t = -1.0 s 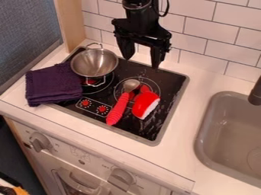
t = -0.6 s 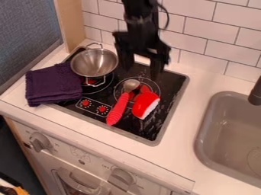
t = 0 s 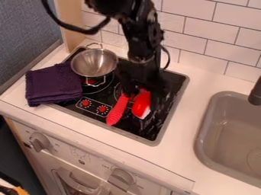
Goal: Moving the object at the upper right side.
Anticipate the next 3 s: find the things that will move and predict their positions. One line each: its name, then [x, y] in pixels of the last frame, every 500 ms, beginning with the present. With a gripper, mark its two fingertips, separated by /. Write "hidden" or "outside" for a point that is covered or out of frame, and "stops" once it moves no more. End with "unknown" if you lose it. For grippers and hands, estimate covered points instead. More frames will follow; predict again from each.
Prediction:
red and white toy sushi: [146, 105] [143, 104] [141, 104] [162, 76] [178, 63] [188, 71] [198, 79]
black robot gripper: [129, 96]/[157, 109] [131, 99]/[155, 111] [132, 103]/[152, 112] [154, 78]/[173, 86] [170, 66]/[191, 73] [179, 74]/[201, 81] [187, 82]/[211, 90]

